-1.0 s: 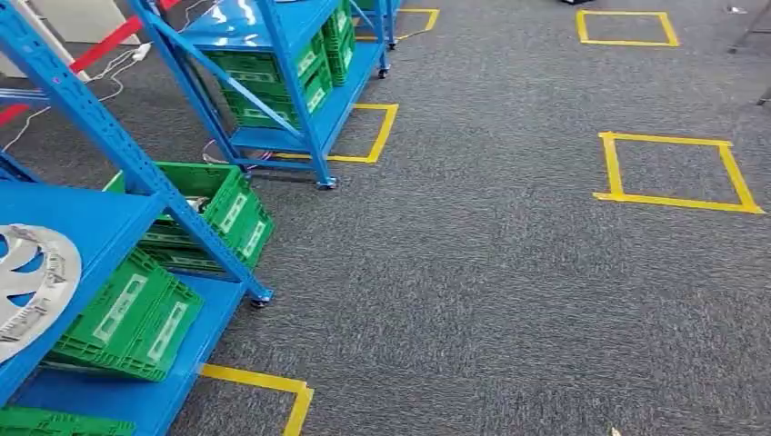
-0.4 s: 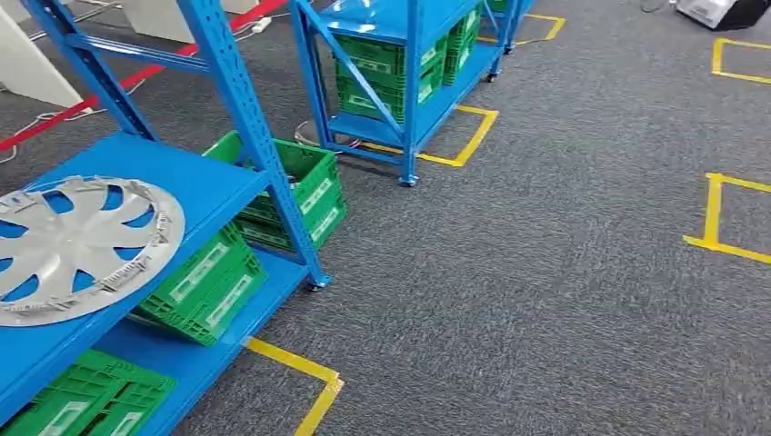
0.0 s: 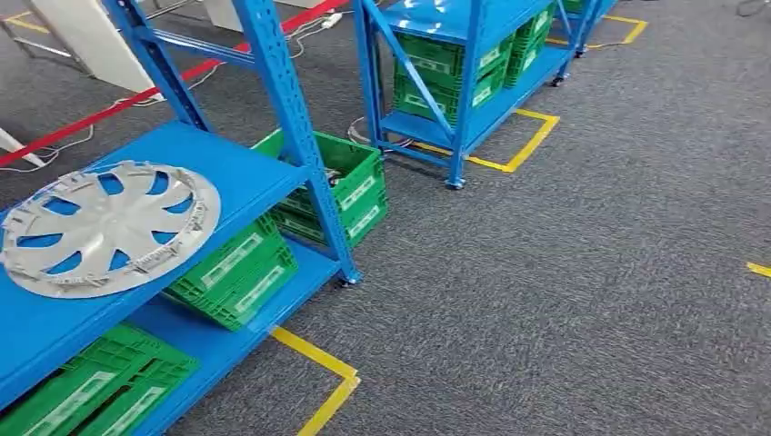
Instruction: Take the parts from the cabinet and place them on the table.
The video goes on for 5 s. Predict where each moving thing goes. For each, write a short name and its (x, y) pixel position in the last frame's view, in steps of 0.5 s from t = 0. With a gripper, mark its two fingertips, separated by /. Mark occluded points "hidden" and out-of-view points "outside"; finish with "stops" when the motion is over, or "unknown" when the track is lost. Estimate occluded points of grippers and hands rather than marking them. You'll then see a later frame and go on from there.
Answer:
left gripper: outside outside outside outside outside outside outside (206, 417)/(228, 425) (204, 402)/(228, 413) (199, 398)/(222, 411) (193, 406)/(215, 419)

